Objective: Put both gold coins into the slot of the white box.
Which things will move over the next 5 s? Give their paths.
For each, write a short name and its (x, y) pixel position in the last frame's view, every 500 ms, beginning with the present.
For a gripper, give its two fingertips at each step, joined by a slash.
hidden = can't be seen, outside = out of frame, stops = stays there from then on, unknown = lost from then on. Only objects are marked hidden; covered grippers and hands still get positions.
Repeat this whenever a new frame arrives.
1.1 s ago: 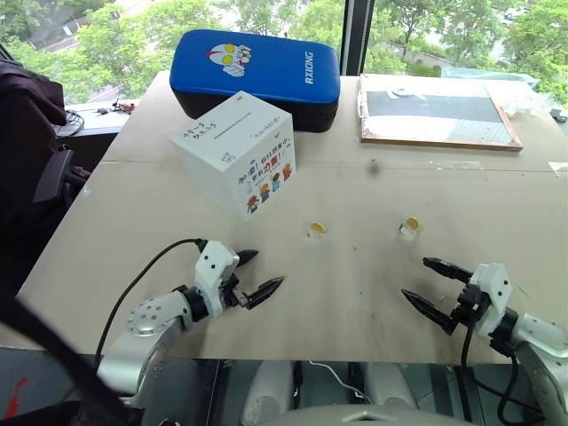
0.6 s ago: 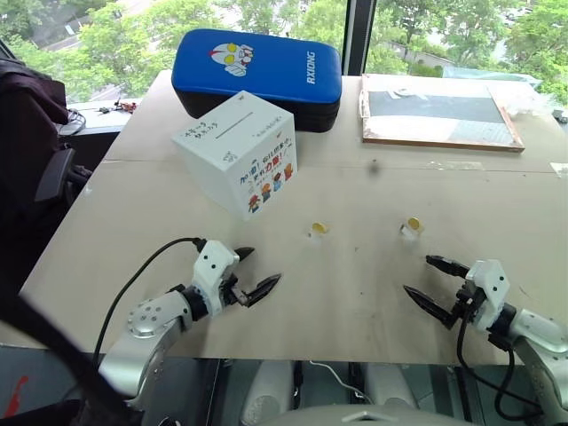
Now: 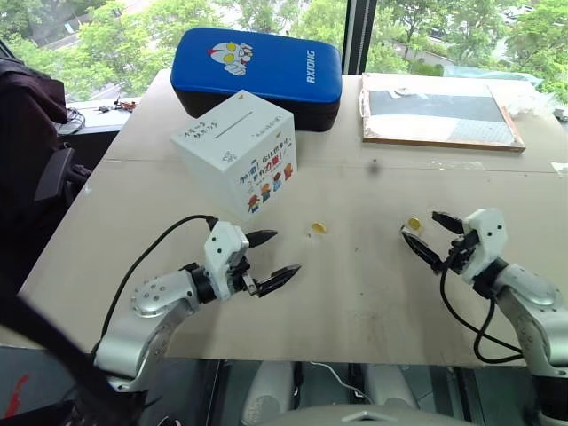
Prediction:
gold coin: (414, 224) (396, 213) (375, 199) (349, 191) (338, 197) (315, 188) (271, 155) (228, 121) (210, 120) (211, 124) hidden
left gripper: (278, 233)/(301, 265) (297, 218)/(314, 245) (313, 200)/(322, 217) (324, 191)/(325, 194) (324, 190)/(325, 194) (309, 177)/(310, 181) (268, 144)/(270, 148) (227, 111)/(230, 115) (209, 112)/(212, 115) (211, 117)/(218, 124) (215, 119)/(228, 137)
right gripper: (432, 214)/(401, 231) (407, 206)/(386, 218) (381, 195)/(371, 201) (354, 188)/(351, 190) (343, 194)/(340, 196) (342, 191)/(336, 200) (360, 176)/(346, 197) (377, 160)/(355, 195) (375, 158)/(351, 197) (373, 160)/(348, 198) (360, 174)/(335, 210)

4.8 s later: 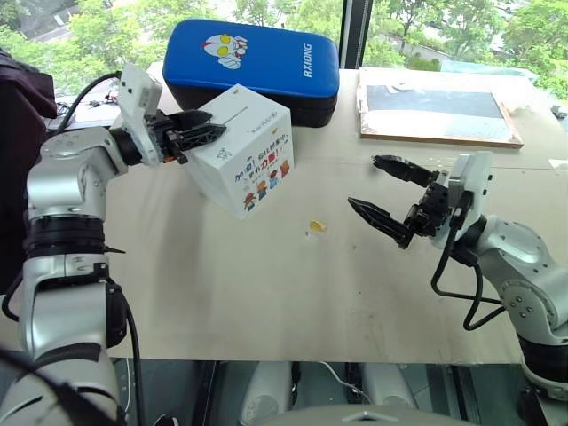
gold coin: (315, 227) (311, 227) (313, 227) (311, 218) (307, 180) (299, 157) (294, 155) (293, 152) (284, 147) (257, 136) (230, 124)
left gripper: (212, 115)/(226, 128) (220, 125)/(231, 152) (237, 202)/(248, 235) (250, 222)/(264, 255) (264, 180)/(278, 197) (283, 151)/(289, 156) (285, 141)/(288, 145) (287, 144)/(290, 147) (282, 143)/(285, 146) (256, 131)/(259, 134) (230, 119)/(234, 123)
right gripper: (373, 160)/(347, 198) (341, 194)/(317, 229) (321, 210)/(310, 225) (310, 211)/(307, 216) (309, 175)/(306, 179) (304, 152)/(300, 156) (299, 150)/(296, 154) (299, 147)/(295, 151) (303, 146)/(298, 154) (310, 146)/(301, 159) (316, 145)/(304, 164)

